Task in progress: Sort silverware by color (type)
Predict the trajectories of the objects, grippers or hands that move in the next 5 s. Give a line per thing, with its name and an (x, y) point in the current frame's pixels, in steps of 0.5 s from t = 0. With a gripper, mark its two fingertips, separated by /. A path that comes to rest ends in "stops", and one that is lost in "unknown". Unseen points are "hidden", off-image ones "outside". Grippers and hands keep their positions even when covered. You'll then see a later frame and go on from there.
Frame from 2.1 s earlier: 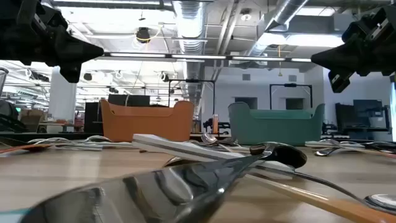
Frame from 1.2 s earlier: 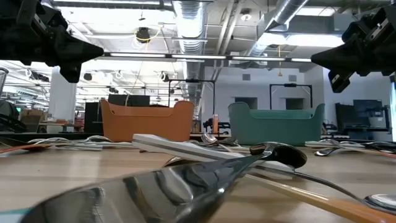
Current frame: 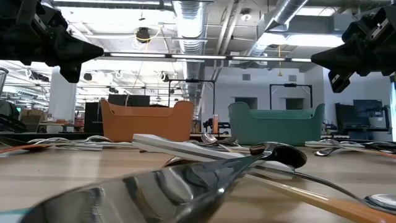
silver spoon: (353, 146) (353, 146) (353, 146) (353, 146) (353, 146) (353, 146) (353, 146) (353, 146) (353, 146) (350, 136) (322, 103)
robot's left gripper: (102, 53)/(102, 53) (103, 64)/(103, 64) (101, 67)/(101, 67) (104, 64)/(104, 64) (105, 54)/(105, 54) (110, 46)/(109, 35) (127, 50)/(128, 37) (130, 63)/(133, 51) (130, 68)/(133, 56) (130, 68)/(133, 55) (141, 52)/(143, 37)
robot's right gripper: (313, 63)/(312, 64) (313, 62)/(312, 64) (313, 62)/(312, 64) (308, 61)/(308, 63) (303, 75)/(304, 77) (299, 87)/(300, 88) (308, 121)/(313, 122) (305, 141)/(314, 139) (308, 150)/(313, 148) (305, 139)/(308, 139) (286, 96)/(289, 98)

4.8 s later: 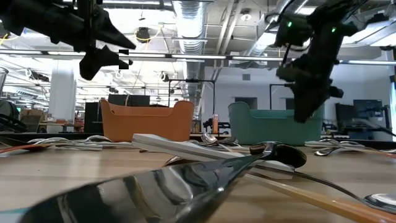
silver spoon: (346, 125) (294, 80) (255, 45) (242, 32) (238, 28) (230, 36) (229, 39) (227, 41) (224, 45) stops
wide-handled silver spoon: (179, 186) (179, 186) (201, 186) (250, 187) (290, 188) (306, 188) stops
paper-wrapped chopsticks: (212, 156) (212, 156) (214, 157) (220, 159) (225, 160) stops
robot's left gripper: (133, 61)/(136, 47) (163, 43)/(165, 29) (224, 31)/(228, 10) (239, 27)/(243, 12) (241, 17)/(241, 17) (235, 26)/(235, 26) (230, 38)/(230, 38) (228, 41)/(228, 41) stops
robot's right gripper: (297, 119)/(301, 119) (258, 60)/(260, 64) (234, 19)/(235, 23) (226, 2)/(227, 7) outside/(226, 1) (228, 10)/(232, 29) (231, 27)/(234, 34) (223, 34)/(230, 46) (226, 36)/(226, 37) stops

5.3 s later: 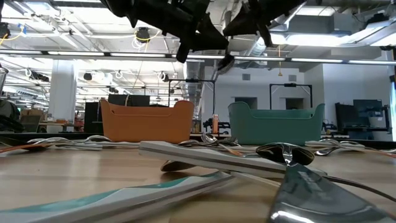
silver spoon: (226, 47) (265, 75) (282, 103) hidden hidden hidden hidden hidden hidden hidden hidden
silver spoon: (337, 148) (337, 148) (337, 148) (337, 148) (337, 148) (337, 148) (337, 148) (339, 147) (328, 131) (282, 95) hidden
orange-handled spoon: (363, 149) (363, 149) (363, 149) (363, 149) (363, 149) (363, 149) (363, 149) (362, 149) (359, 137) (350, 146) (348, 149)
paper-wrapped chopsticks: (334, 145) (334, 145) (334, 145) (334, 145) (334, 145) (334, 145) (334, 145) (336, 144) (343, 133) (334, 145) (331, 149)
robot's left gripper: (226, 44)/(228, 41) (190, 44)/(195, 39) (178, 54)/(183, 50) (172, 60)/(178, 55) (168, 59)/(174, 55) (169, 59)/(174, 54) (167, 61)/(172, 58) (162, 67)/(166, 65) (176, 59)/(180, 54) (184, 50)/(188, 43) (210, 19)/(212, 9)
robot's right gripper: (226, 35)/(227, 36) (261, 70)/(261, 70) (275, 102)/(275, 102) (272, 103)/(280, 103) (281, 84)/(292, 91) (327, 120)/(348, 120) (332, 139)/(353, 137) (335, 151)/(351, 152) (310, 128)/(313, 129) (276, 97)/(277, 97) outside/(228, 1)

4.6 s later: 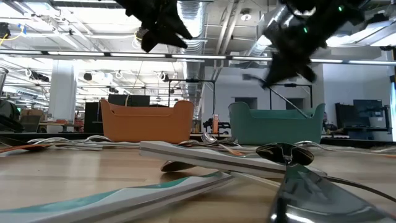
silver spoon: (272, 88) hidden hidden hidden hidden hidden (226, 28) (224, 33) (221, 37) (218, 42) (245, 70)
robot's left gripper: (189, 45)/(193, 38) outside outside outside outside outside (207, 9)/(207, 9) (204, 16)/(204, 16) (202, 22)/(202, 22) (203, 20)/(203, 20) (196, 29)/(197, 27)
robot's right gripper: (258, 83)/(259, 83) outside outside outside outside (231, 22)/(231, 36) (226, 26)/(226, 40) (217, 30)/(217, 40) (217, 28)/(217, 43) (210, 43)/(211, 48) (238, 72)/(238, 72)

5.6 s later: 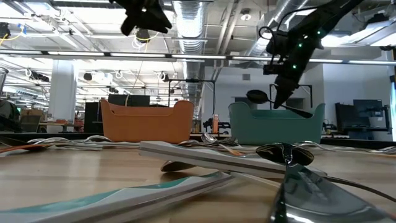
orange-handled spoon: (348, 149) (348, 149) (348, 149) (348, 149) (348, 149) (348, 149) (348, 149) (328, 138) (295, 120) (239, 66) (214, 34)
robot's left gripper: (167, 31)/(170, 28) (165, 30)/(168, 26) (167, 26)/(169, 22) (167, 26)/(170, 21) (168, 26)/(170, 22) (167, 27)/(169, 23) (166, 28)/(168, 25) (161, 33)/(163, 30) (157, 35)/(160, 31) (176, 18)/(177, 14) (190, 19)/(190, 18)
robot's right gripper: (275, 109)/(275, 108) (271, 97)/(279, 100) (293, 76)/(301, 83) (388, 78)/outside outside outside (327, 112)/(335, 115) (335, 158)/(344, 155) (292, 131)/(293, 131) (212, 46)/(212, 47) (205, 24)/(205, 25)

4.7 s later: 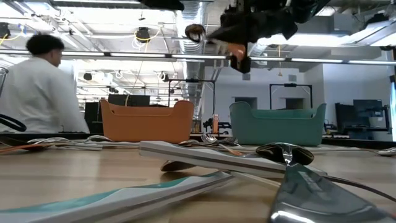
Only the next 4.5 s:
orange-handled spoon: (215, 42) (213, 28) (195, 57) (157, 78) hidden hidden hidden hidden hidden hidden
robot's left gripper: (183, 11)/(183, 9) (191, 20)/(191, 18) (177, 43)/(177, 43) (142, 64)/(142, 64) (126, 93)/(128, 93) (134, 86)/(140, 82) (155, 55)/(159, 48) (157, 51)/(160, 45) stops
robot's right gripper: (208, 35)/(208, 36) (205, 24)/(205, 25) (206, 41)/(209, 55) (230, 60)/(237, 70) (230, 55)/(237, 66) (264, 77)/(272, 84) (348, 88)/(355, 93) outside outside outside

